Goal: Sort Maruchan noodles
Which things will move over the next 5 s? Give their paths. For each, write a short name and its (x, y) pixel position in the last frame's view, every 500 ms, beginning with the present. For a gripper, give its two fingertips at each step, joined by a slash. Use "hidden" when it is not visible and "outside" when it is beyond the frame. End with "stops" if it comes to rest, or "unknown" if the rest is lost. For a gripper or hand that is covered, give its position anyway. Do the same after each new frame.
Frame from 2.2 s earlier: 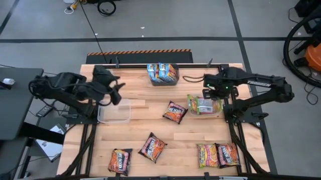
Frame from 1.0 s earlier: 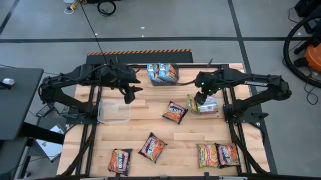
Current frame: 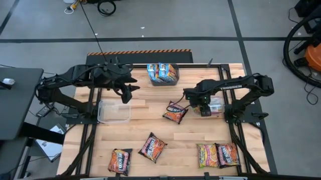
green and pink noodle packet: (212, 105) (215, 105) (215, 105) (215, 105) (215, 105) (217, 104) (217, 103) (209, 101) (205, 101) stops
robot's left gripper: (137, 81)/(139, 87) (136, 81)/(138, 87) (131, 83)/(132, 90) (134, 80)/(135, 87) (134, 75)/(136, 82) (134, 76)/(136, 82) (133, 73)/(135, 79) (133, 71)/(135, 77) (138, 74)/(141, 80) (164, 81)/(165, 87) (179, 93)/(181, 98)
robot's right gripper: (204, 111)/(203, 104) (202, 109)/(201, 103) (206, 111)/(206, 104) (208, 110)/(207, 104) (206, 111)/(205, 105) (207, 112)/(206, 107) (206, 108)/(205, 108) (205, 102)/(205, 102) (205, 99)/(205, 99) (202, 99)/(202, 99) (205, 106)/(205, 106)

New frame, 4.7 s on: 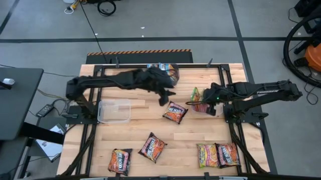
black and orange noodle packet: (175, 112) (175, 112) (175, 112) (175, 112) (175, 112) (174, 113) (167, 114) (165, 114) (162, 115) stops
green and pink noodle packet: (203, 102) (204, 103) (204, 103) (204, 104) (205, 104) (204, 104) (195, 102) (193, 102) (192, 102) (192, 103) (193, 104)
green and pink noodle packet: (197, 100) (197, 102) (198, 102) (198, 103) (198, 104) (196, 104) (186, 102) (183, 102) stops
clear plastic container: (208, 105) (207, 107) (207, 107) (207, 107) (207, 107) (205, 107) (196, 105) (193, 104) stops
robot's left gripper: (173, 87)/(174, 93) (184, 92)/(185, 97) (191, 98)/(192, 103) (196, 105)/(198, 110) (186, 92)/(187, 98) (164, 79)/(167, 85) (154, 92)/(156, 98) (170, 97)/(171, 102) (174, 99)/(176, 105) (177, 103)/(178, 108) (170, 99)/(171, 105)
robot's right gripper: (202, 101)/(202, 101) (208, 106)/(208, 106) (208, 107)/(209, 104) (198, 102)/(199, 98) (218, 108)/(219, 104) (218, 112)/(218, 108) (204, 110)/(204, 106) (204, 107)/(205, 103) (199, 105)/(200, 102) (196, 109)/(196, 105) (201, 112)/(201, 108)

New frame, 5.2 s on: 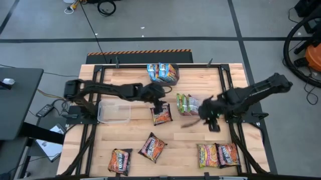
green and pink noodle packet: (208, 156) (208, 156) (208, 158) (207, 142) (205, 122) (203, 106) (198, 106) (199, 106) (201, 106) (204, 106) (205, 106)
robot's left gripper: (165, 97)/(167, 103) (160, 98)/(161, 104) (155, 109)/(156, 115) (156, 108)/(156, 115) (156, 105)/(157, 111) (158, 104)/(159, 110) (161, 108)/(162, 113) (161, 106)/(163, 110) (159, 103)/(161, 107) (165, 103)/(168, 108) (169, 108)/(170, 113)
robot's right gripper: (204, 125)/(203, 121) (212, 144)/(212, 139) (208, 149)/(206, 143) (205, 149)/(205, 149) (205, 127)/(205, 127) (205, 102)/(204, 102) (199, 106)/(199, 106) (203, 107)/(203, 107) (207, 109)/(205, 107) (209, 110)/(207, 105) (205, 105)/(205, 100)

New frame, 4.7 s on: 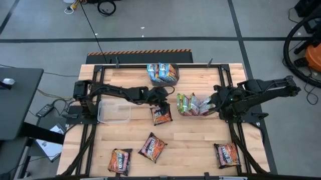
black and orange noodle packet: (161, 114) (156, 115) (151, 116) (149, 116) (149, 116) (148, 117) (146, 117) (144, 118) (144, 114) (149, 105) (139, 107)
robot's left gripper: (167, 101)/(170, 106) (170, 109)/(171, 114) (156, 110)/(157, 116) (161, 110)/(161, 115) (159, 111)/(157, 115) (157, 110)/(155, 115) (155, 107)/(153, 111) (154, 109)/(152, 112) (149, 111)/(149, 111) (149, 106)/(149, 106) (140, 109)/(140, 109)
robot's right gripper: (208, 110)/(207, 105) (203, 103)/(204, 98) (202, 104)/(203, 99) (201, 104)/(202, 99) (199, 106)/(201, 101) (193, 110)/(195, 105) (191, 110)/(193, 105) (191, 109)/(193, 105) (192, 104)/(194, 100) (193, 101)/(194, 96) (193, 106)/(193, 100)

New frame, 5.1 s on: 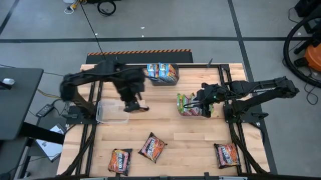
black and orange noodle packet: (136, 107) (111, 109) (116, 108) (121, 107) (127, 107) (130, 107) stops
robot's left gripper: (136, 109)/(136, 109) (108, 105)/(108, 105) (111, 105)/(111, 105) (123, 103)/(123, 103) (126, 101)/(126, 101) (131, 105)/(132, 105) (132, 104)/(136, 105) (132, 107)/(134, 110) (117, 144)/(119, 148) (123, 149)/(124, 154) (121, 151)/(120, 156)
robot's right gripper: (193, 106)/(193, 101) (193, 107)/(193, 101) (192, 105)/(193, 100) (192, 105)/(193, 100) (192, 103)/(193, 99) (189, 102)/(191, 98) (189, 103)/(190, 98) (189, 103)/(190, 98) (190, 101)/(191, 96) (198, 115)/(197, 109) (201, 119)/(201, 114)

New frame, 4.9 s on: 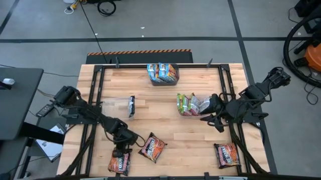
black and orange noodle packet: (131, 107) (131, 107) (131, 107) (131, 107) (131, 107) (132, 106) (133, 104) (137, 102) stops
black and orange noodle packet: (120, 161) (118, 164) (117, 149) (116, 130) (116, 114) (118, 106) (125, 106) (131, 105) stops
clear plastic container: (118, 109) (118, 109) (118, 109) (118, 109) (118, 109) (118, 109) (119, 107) (123, 105) stops
robot's left gripper: (121, 149)/(121, 154) (118, 156)/(118, 157) (115, 150)/(115, 150) (114, 122)/(114, 122) (111, 111)/(111, 111) (113, 103)/(113, 103) (122, 101)/(122, 101) (136, 101)/(139, 101) (142, 104)/(145, 106) (140, 144)/(140, 150) (148, 153)/(145, 161)
robot's right gripper: (201, 120)/(200, 114) (202, 116)/(202, 111) (201, 112)/(202, 107) (199, 109)/(200, 103) (196, 112)/(198, 107) (193, 116)/(194, 111) (185, 123)/(185, 117) (183, 128)/(183, 122) (182, 128)/(182, 122) (178, 130)/(177, 123) (177, 129)/(177, 123)

